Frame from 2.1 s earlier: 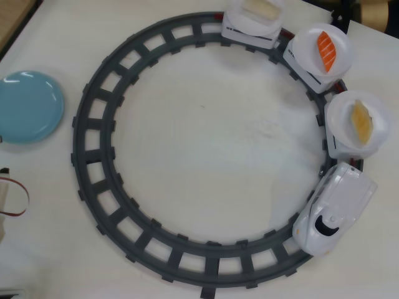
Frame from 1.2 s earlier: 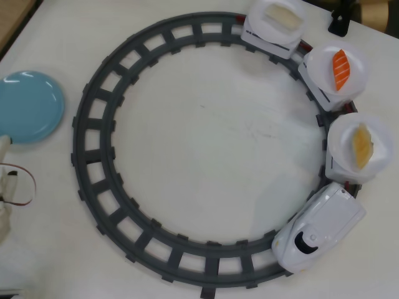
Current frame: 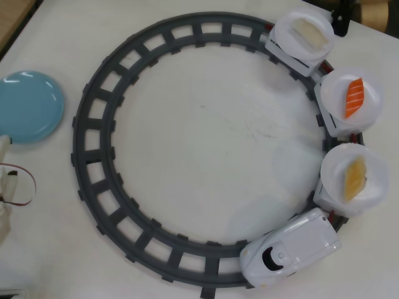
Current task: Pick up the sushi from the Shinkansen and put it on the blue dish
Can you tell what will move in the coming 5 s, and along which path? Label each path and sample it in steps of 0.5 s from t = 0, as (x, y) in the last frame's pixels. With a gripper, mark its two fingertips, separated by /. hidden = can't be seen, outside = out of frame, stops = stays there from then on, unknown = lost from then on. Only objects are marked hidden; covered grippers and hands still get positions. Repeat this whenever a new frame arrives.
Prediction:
yellow sushi: (355, 178) (349, 191) (341, 204) (333, 215) (322, 227) (310, 236) (297, 243) (282, 249) (268, 254) (252, 258) (236, 258)
orange salmon sushi: (354, 98) (358, 111) (360, 124) (360, 137) (359, 151) (356, 165) (352, 178) (345, 190) (338, 202) (330, 214) (319, 225)
white sushi: (310, 34) (320, 42) (330, 52) (338, 63) (346, 74) (352, 86) (357, 99) (360, 113) (362, 127) (363, 141) (361, 155)
white Shinkansen toy locomotive: (290, 249) (276, 255) (261, 259) (246, 262) (230, 264) (213, 264) (197, 260) (182, 255) (168, 249) (154, 242) (142, 234)
white robot gripper: (10, 140)/(14, 173) (40, 151)/(39, 182) (160, 208)/(141, 229) (216, 261)/(197, 275) (232, 266)/(211, 281) (227, 263)/(209, 284) (219, 243)/(202, 279) (214, 244)/(205, 280) (210, 245)/(207, 280) (208, 244)/(209, 280) (209, 239)/(210, 278)

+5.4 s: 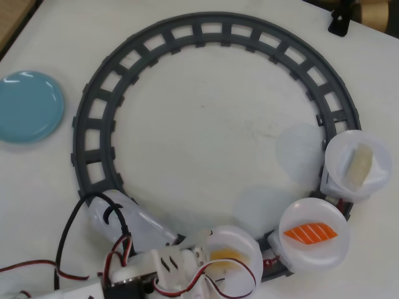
yellow sushi: (223, 259) (207, 257) (195, 256) (189, 257) (130, 201) (59, 143) (38, 107) (27, 94) (21, 98) (16, 101) (15, 103)
orange salmon sushi: (310, 234) (297, 242) (285, 248) (275, 252) (260, 256) (244, 259) (228, 259) (211, 258) (195, 254) (178, 250) (163, 244)
white sushi: (360, 166) (355, 180) (350, 192) (345, 201) (337, 212) (327, 223) (316, 234) (302, 242) (287, 250) (272, 257) (256, 261)
white Shinkansen toy locomotive: (133, 227) (122, 217) (114, 207) (108, 199) (102, 187) (98, 175) (94, 161) (92, 147) (90, 134) (89, 120) (92, 107)
white robot gripper: (210, 235)/(210, 277) (199, 238)/(203, 276) (190, 244)/(194, 271) (185, 246)/(189, 267) (124, 189)/(125, 212) (51, 132)/(53, 155) (31, 96)/(34, 119) (21, 83)/(25, 107) (17, 86)/(22, 110) (14, 89)/(19, 113) (6, 83)/(9, 107)

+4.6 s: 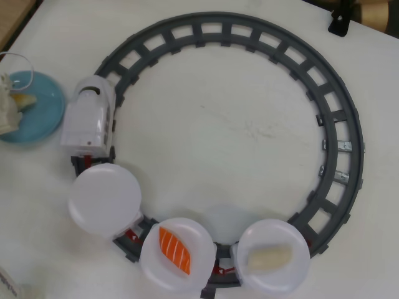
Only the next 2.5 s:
orange salmon sushi: (175, 250) (160, 243) (146, 235) (133, 225) (121, 214) (112, 205)
white sushi: (269, 259) (253, 261) (236, 263) (219, 263) (202, 260) (189, 258)
white Shinkansen toy locomotive: (89, 117) (92, 105) (96, 93) (102, 82) (109, 72) (115, 64)
white robot gripper: (14, 90)/(19, 114) (4, 81)/(7, 105) (0, 75)/(0, 100) outside outside (34, 146)/(37, 179)

